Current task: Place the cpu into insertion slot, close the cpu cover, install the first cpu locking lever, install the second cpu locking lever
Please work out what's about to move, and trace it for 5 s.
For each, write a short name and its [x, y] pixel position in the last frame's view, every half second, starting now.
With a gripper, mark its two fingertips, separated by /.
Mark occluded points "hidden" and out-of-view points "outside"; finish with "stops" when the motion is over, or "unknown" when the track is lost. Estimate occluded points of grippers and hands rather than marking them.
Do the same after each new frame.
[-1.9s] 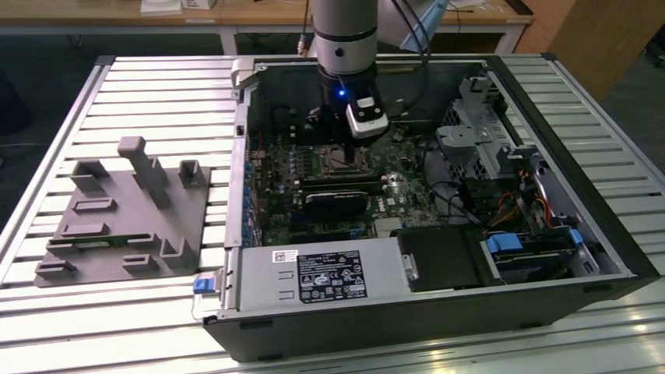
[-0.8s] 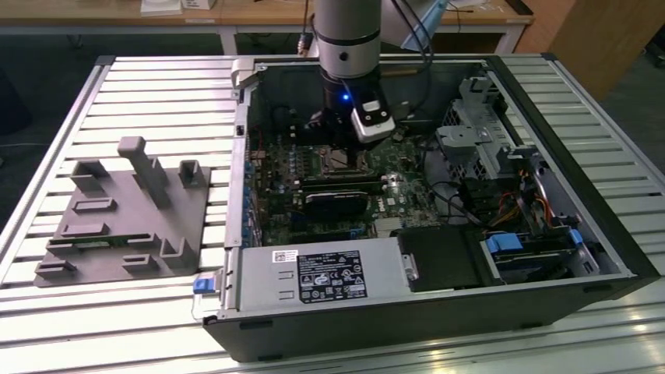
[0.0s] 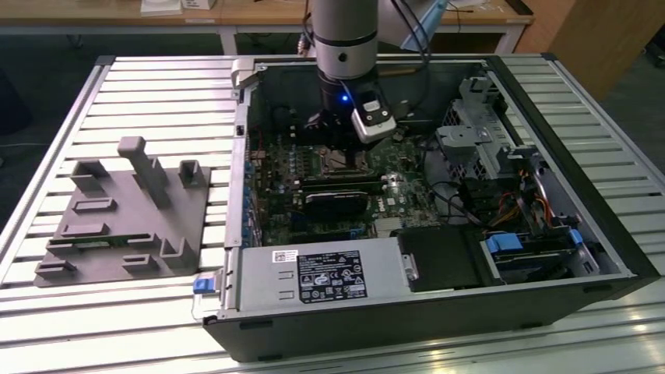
gripper: [351, 171]/[351, 171] [348, 173]/[348, 173] [343, 176]/[343, 176] [339, 178]/[339, 178] [337, 181]/[337, 181] [335, 182]/[335, 182] [333, 181]/[332, 181] [329, 180]/[329, 180] stops

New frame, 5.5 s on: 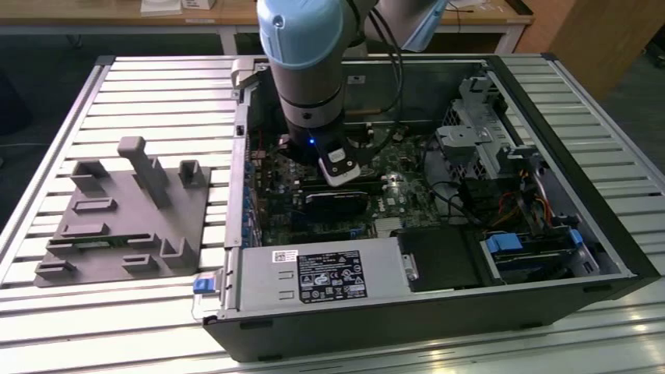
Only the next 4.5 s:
gripper: [324, 178]/[324, 178] [323, 178]/[323, 178] [323, 178]/[323, 178] [323, 172]/[323, 172] [327, 172]/[327, 172] [338, 172]/[337, 172] [346, 171]/[345, 171] [347, 169]/[346, 169] [346, 165]/[346, 165] [345, 161]/[345, 161]

